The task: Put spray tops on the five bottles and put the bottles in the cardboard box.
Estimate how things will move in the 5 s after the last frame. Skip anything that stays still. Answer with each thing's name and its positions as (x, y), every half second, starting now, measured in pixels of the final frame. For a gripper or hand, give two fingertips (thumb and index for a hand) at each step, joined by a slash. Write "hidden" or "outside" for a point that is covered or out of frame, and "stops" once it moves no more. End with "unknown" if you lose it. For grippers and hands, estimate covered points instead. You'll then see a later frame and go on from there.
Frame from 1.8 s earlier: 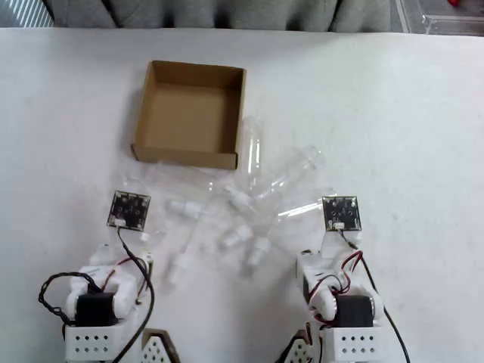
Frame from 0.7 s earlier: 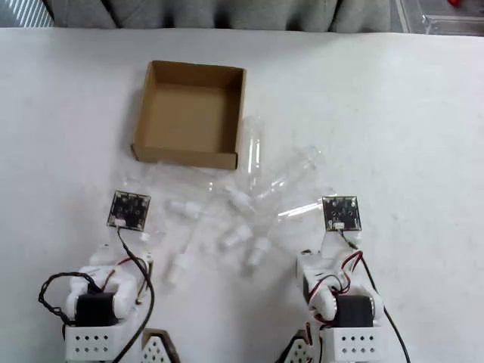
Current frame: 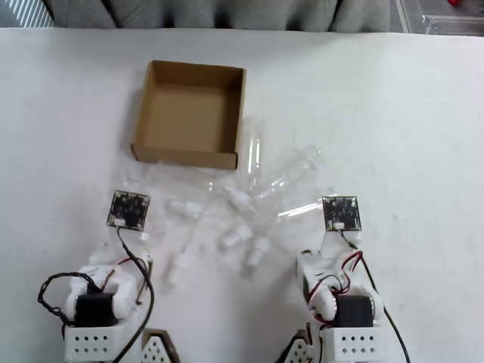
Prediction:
clear plastic bottle: (143, 206) (143, 206) (143, 206) (143, 206) (143, 206) (139, 207) (131, 204) (120, 202) (103, 206) (96, 201) (79, 199)
left gripper: (122, 247)/(130, 247) (92, 209)/(121, 207) (97, 206)/(137, 201) (101, 203)/(153, 195) (114, 211)/(158, 193) (117, 214)/(152, 198) (113, 205)/(147, 193) (106, 197)/(140, 187) (88, 201)/(123, 191) (80, 195)/(116, 185) (62, 191)/(97, 180)
right gripper: (309, 251)/(318, 250) (309, 251)/(318, 250) (309, 251)/(318, 250) (309, 251)/(318, 250) (309, 251)/(318, 250) (309, 251)/(318, 250) (309, 251)/(318, 250) (303, 252)/(312, 251) (276, 258)/(284, 255) (266, 252)/(274, 248) (283, 222)/(293, 218)

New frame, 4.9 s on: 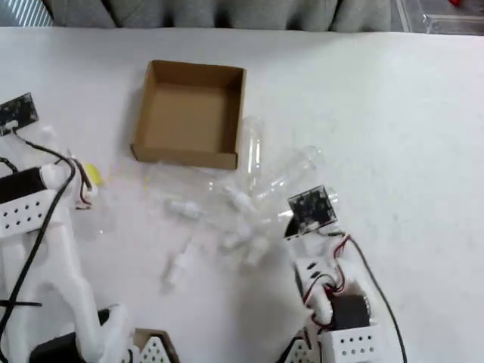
clear plastic bottle: (82, 198) (65, 200) (48, 202) (44, 201) (48, 199) (51, 197) (115, 166) (156, 163) (169, 172) (180, 171) (183, 175)
white spray top: (179, 264) hidden hidden hidden hidden hidden (311, 156) (358, 148) (337, 138) (267, 126) (210, 111)
left gripper: (65, 191)/(101, 180) (47, 194)/(81, 181) (30, 197)/(62, 181) (25, 197)/(57, 180) (30, 195)/(63, 178) (35, 193)/(68, 176) (92, 160)/(136, 151) (132, 155)/(185, 155) (148, 160)/(199, 166) (162, 159)/(208, 167) (166, 163)/(209, 174)
right gripper: (293, 217)/(302, 215) (246, 243)/(257, 231) (200, 268)/(211, 247) (186, 261)/(197, 239) (194, 232)/(204, 215) (201, 203)/(212, 191) (297, 147)/(320, 143) (341, 130)/(363, 129) (315, 115)/(334, 111) (241, 107)/(262, 94) (186, 97)/(207, 84)

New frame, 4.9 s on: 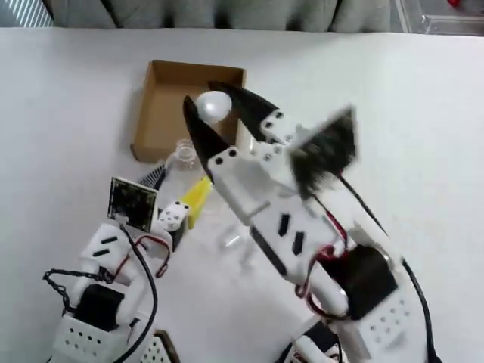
clear plastic bottle: (183, 175) (182, 176) (181, 178) (180, 180) (180, 180) (180, 180) (180, 180) (180, 180) (177, 175) (168, 164) (159, 153)
white spray top: (211, 110) (205, 117) (199, 125) (193, 132) (188, 145) (186, 149) (186, 145) (183, 145) (172, 138) (155, 122) (139, 106)
left gripper: (166, 163)/(209, 175) (165, 163)/(209, 173) (165, 163)/(209, 172) (164, 163)/(209, 171) (164, 163)/(209, 171) (164, 163)/(209, 171) (164, 163)/(209, 171) (164, 163)/(209, 171) (160, 159)/(204, 165) (149, 149)/(191, 149) (138, 139)/(178, 134)
right gripper: (187, 95)/(208, 82) (181, 105)/(202, 92) (175, 115)/(196, 101) (169, 125)/(190, 110) (161, 140)/(193, 113) (160, 144)/(199, 108) (181, 129)/(210, 105) (201, 122)/(209, 118) (196, 139)/(204, 136) (206, 174)/(214, 169) (217, 209)/(225, 203)

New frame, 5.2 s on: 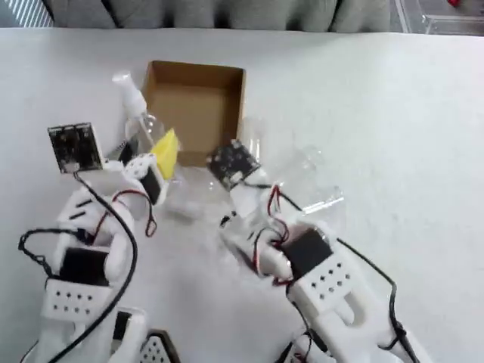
clear plastic bottle: (156, 148) (157, 148) (168, 162) (172, 180) (170, 147) (167, 114) (165, 82) (161, 79) (157, 76) (157, 74) (162, 74)
white spray top: (132, 99) (132, 98) (144, 110) (142, 144) (146, 111) (149, 78) (153, 45) (151, 42) (148, 39) (149, 38) (154, 39)
left gripper: (134, 135)/(173, 128) (136, 136)/(175, 127) (147, 150)/(187, 141) (152, 168)/(195, 163) (151, 134)/(192, 130) (151, 99)/(189, 96) (150, 65)/(186, 62) (146, 64)/(181, 61) (143, 64)/(176, 61) (143, 63)/(175, 60) (148, 63)/(180, 60)
right gripper: (221, 222)/(229, 216) (172, 246)/(178, 240) (166, 236)/(171, 230) (181, 225)/(186, 216) (205, 211)/(209, 205) (228, 197)/(233, 194) (251, 184)/(256, 182) stops
hand on the left: outside outside outside outside outside outside (59, 361)/(80, 360) (72, 347)/(94, 349) (84, 333)/(107, 339) (96, 326)/(119, 334) (103, 320)/(125, 329)

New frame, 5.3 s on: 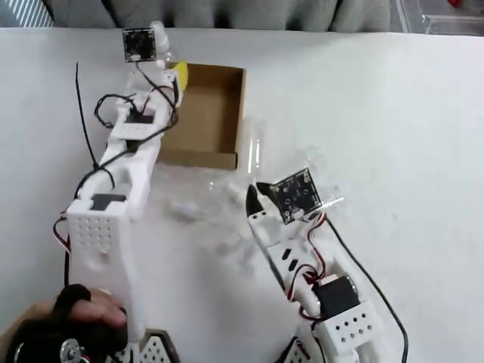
white spray top: (160, 40) (160, 41) (161, 41) (162, 45) (162, 48) stops
left gripper: (154, 64)/(185, 61) (154, 64)/(184, 62) (154, 65)/(184, 63) (152, 65)/(187, 64) (150, 66)/(189, 65) (149, 66)/(194, 69) (149, 65)/(196, 72) (141, 66)/(192, 74) (129, 86)/(185, 97) (116, 134)/(177, 150) (120, 182)/(156, 199)
hand on the left: (104, 312)/(126, 321) (97, 312)/(115, 322) (92, 304)/(113, 323) (84, 298)/(111, 326) (75, 292)/(107, 330) (69, 290)/(105, 333) (59, 296)/(98, 342) outside outside outside outside

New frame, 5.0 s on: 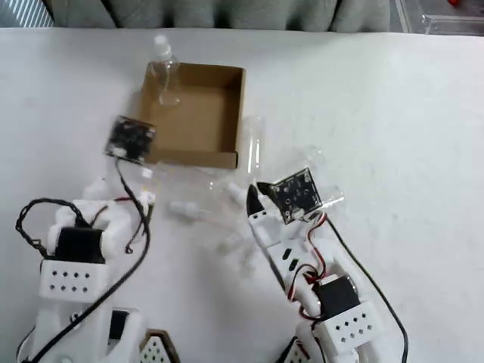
clear plastic bottle: (187, 181) hidden hidden hidden hidden (189, 186) (187, 195) (181, 205) (181, 205) (182, 204) (182, 198)
white spray top: (189, 210) (189, 210) (189, 210) (189, 210) (189, 210) (189, 211) (189, 219) (185, 235) (185, 231) (185, 230) (185, 236)
left gripper: (121, 185)/(154, 203) (148, 181)/(161, 204) (170, 179)/(168, 207) (176, 181)/(176, 210) (192, 174)/(190, 205) (201, 166)/(199, 197) (188, 171)/(186, 204) (165, 181)/(164, 220) (170, 193)/(170, 238) (179, 181)/(181, 223) (179, 181)/(184, 226)
right gripper: (251, 184)/(256, 182) (251, 184)/(256, 182) (256, 182)/(261, 181) (273, 176)/(279, 176) (284, 172)/(290, 172) (283, 172)/(289, 172) (279, 173)/(285, 172) (279, 173)/(285, 172) (279, 173)/(285, 172) (279, 173)/(285, 173) (272, 175)/(278, 174)

